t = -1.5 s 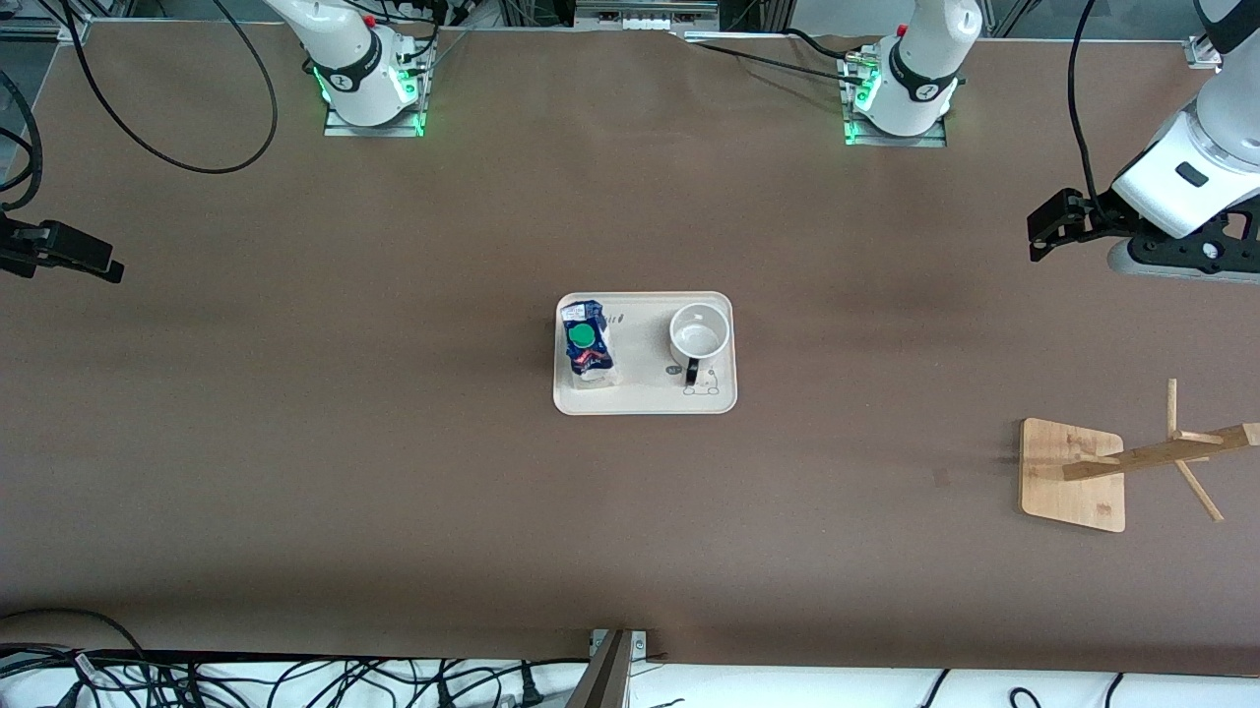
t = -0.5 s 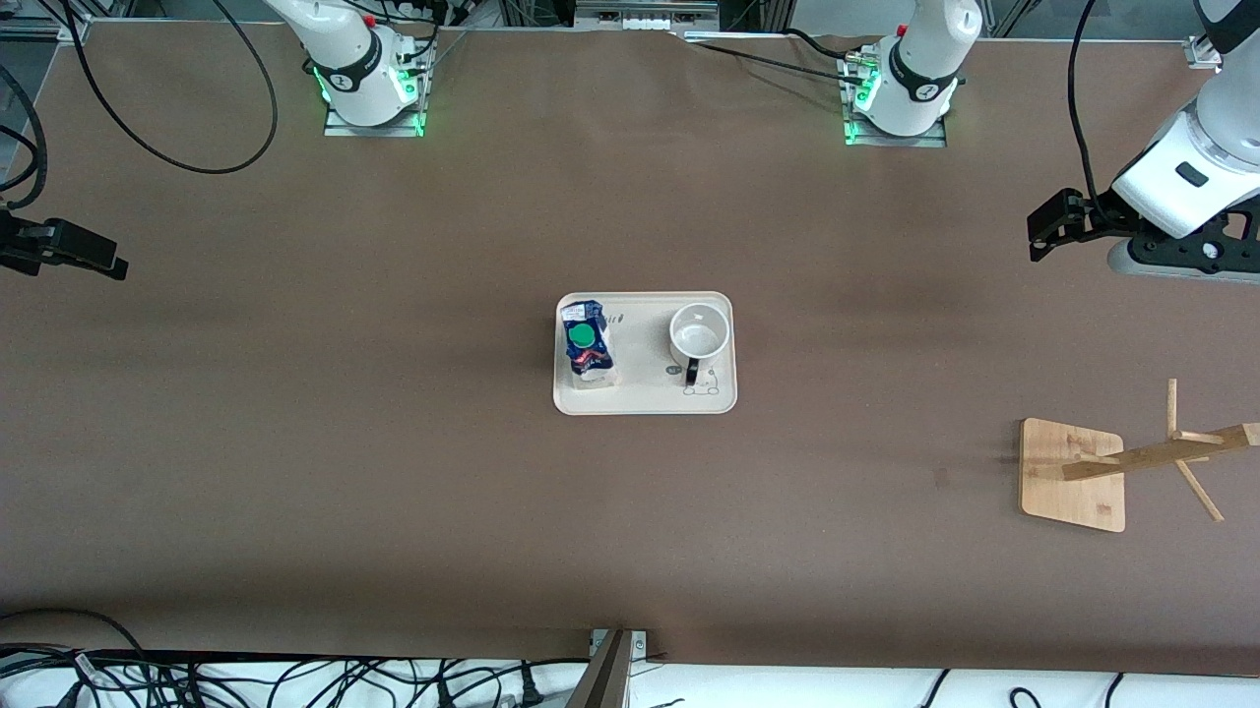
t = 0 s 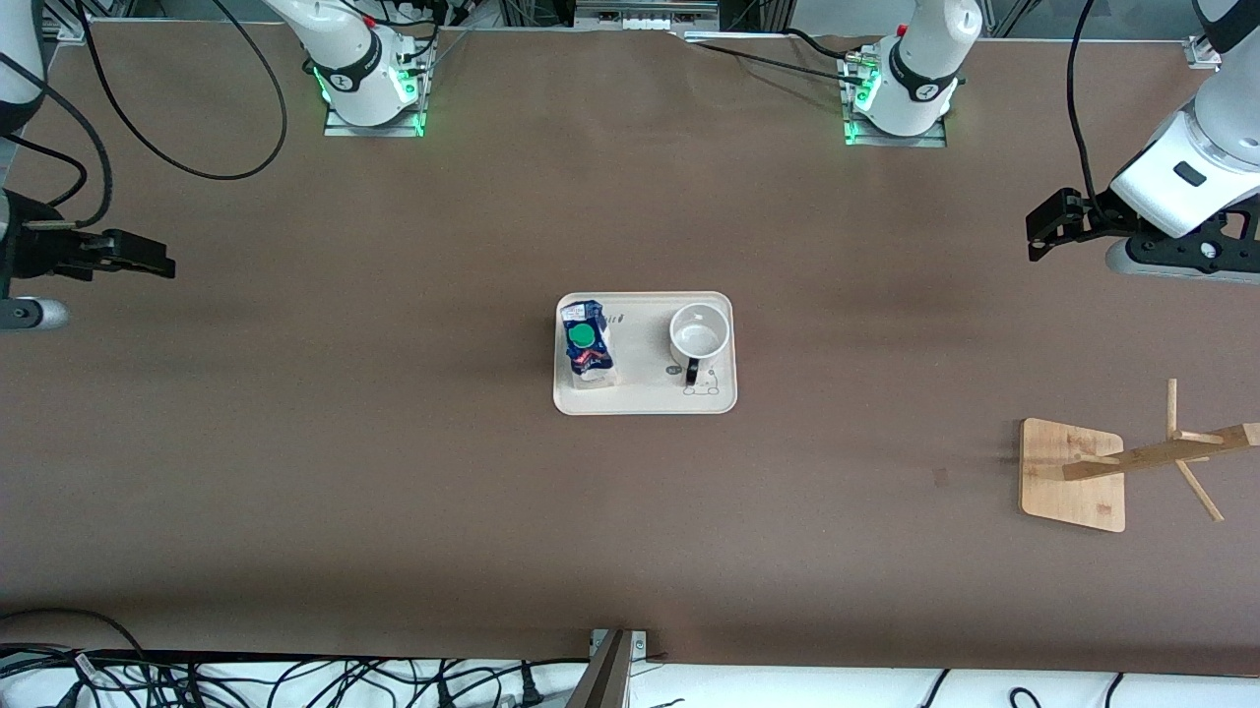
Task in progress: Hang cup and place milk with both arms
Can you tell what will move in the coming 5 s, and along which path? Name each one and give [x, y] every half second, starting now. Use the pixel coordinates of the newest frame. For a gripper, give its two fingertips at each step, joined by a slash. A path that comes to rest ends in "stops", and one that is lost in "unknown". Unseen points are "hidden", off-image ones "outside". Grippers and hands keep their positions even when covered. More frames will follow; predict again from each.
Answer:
robot's right gripper: [96, 272]/[172, 270] [200, 297]/[270, 285] [282, 333]/[342, 323] [393, 325]/[457, 321] [435, 320]/[499, 312] [477, 328]/[538, 327] [550, 309]/[611, 301] [551, 321]/[610, 316] [550, 324]/[609, 319] [551, 335]/[609, 331] [551, 339]/[609, 334]

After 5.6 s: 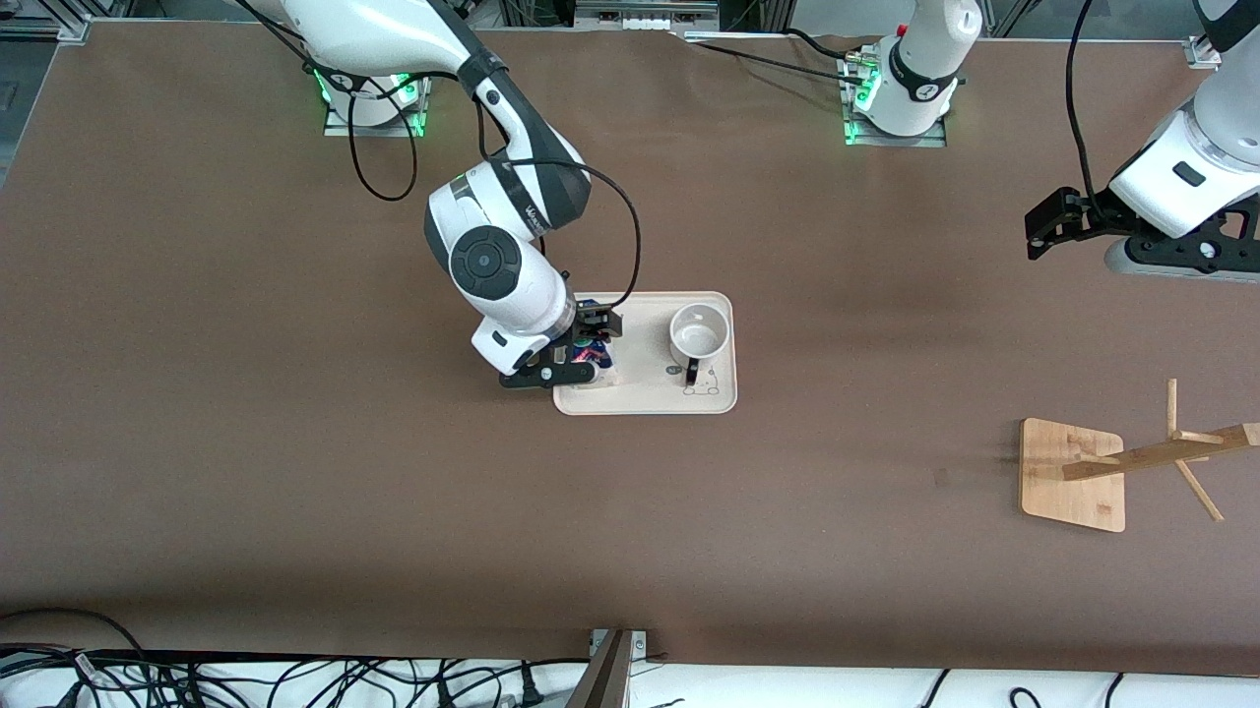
blue and white milk carton: [587, 342] [585, 343] [585, 344] [585, 344] [579, 341] [508, 312] [379, 321] [281, 317] [248, 311] [256, 317] [284, 329]
robot's left gripper: [1034, 253]/[1117, 259] [1033, 253]/[1117, 259] [1033, 253]/[1116, 259] [1030, 252]/[1114, 259] [1030, 252]/[1114, 259] [1016, 251]/[1099, 258] [1007, 250]/[1091, 256] [935, 238]/[1017, 246] [830, 247]/[901, 263] [714, 287]/[773, 305] [646, 311]/[698, 324]
robot's right gripper: [547, 343]/[604, 338] [558, 344]/[595, 341] [564, 344]/[589, 342] [565, 344]/[589, 342] [563, 334]/[586, 332] [498, 284]/[526, 281] [329, 301]/[360, 300] [246, 295]/[276, 296] [192, 294]/[219, 295] [223, 310]/[249, 310] [259, 318]/[283, 317]

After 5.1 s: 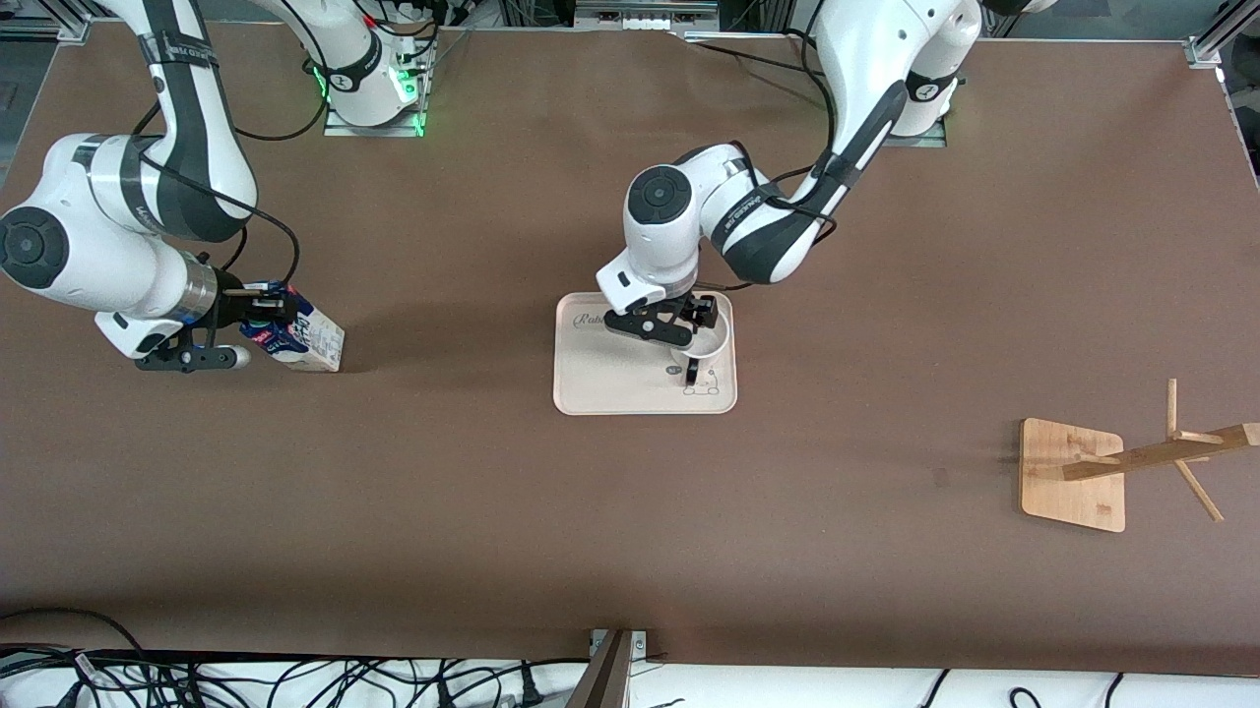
white smiley mug with black handle: [699, 336] [699, 336] [699, 336] [699, 342] [778, 363] [920, 393] [1043, 406] [1098, 405] [1141, 402] [1171, 392] [1188, 423]
robot's left gripper: [642, 314]/[693, 327] [657, 334]/[710, 344] [659, 332]/[695, 337] [673, 336]/[676, 337] [733, 363]/[737, 364] [873, 389]/[877, 389] [1025, 404]/[1030, 403] [1070, 405]/[1075, 405] [1114, 401]/[1119, 401] [1142, 384]/[1147, 384] [1149, 379]/[1166, 379]
robot's right gripper: [264, 319]/[288, 318] [272, 318]/[297, 317] [250, 319]/[306, 318] [197, 291]/[260, 287] [84, 289]/[163, 288] [51, 298]/[129, 299] [35, 280]/[117, 281] [34, 283]/[119, 280] [35, 272]/[118, 269] stops

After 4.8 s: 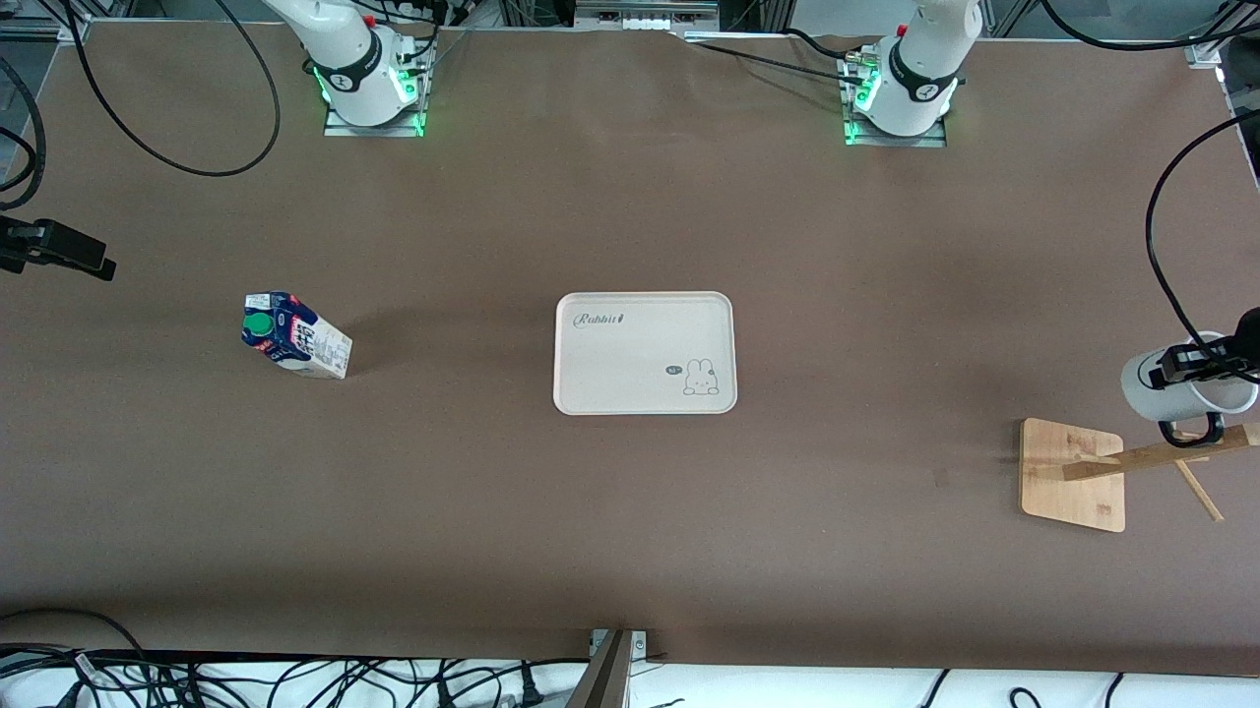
white smiley mug with black handle: [1187, 385] [1186, 479] [1152, 448] [1152, 436] [1152, 445] [1153, 451] [1151, 443] stops
robot's left gripper: [1155, 381]/[1159, 381] [1133, 378]/[1181, 378] [1096, 350]/[1167, 357] [1063, 312]/[1140, 326] [1031, 298]/[1112, 310] [1047, 274]/[1130, 280] [1039, 271]/[1120, 278] stops
robot's right gripper: [25, 264]/[108, 272] [32, 271]/[118, 267] [33, 271]/[119, 266] [34, 269]/[119, 265] [36, 265]/[121, 264] [39, 261]/[124, 260] [80, 249]/[164, 244] [75, 237]/[162, 236] outside/[76, 223] [31, 226]/[111, 229] [32, 231]/[112, 235]

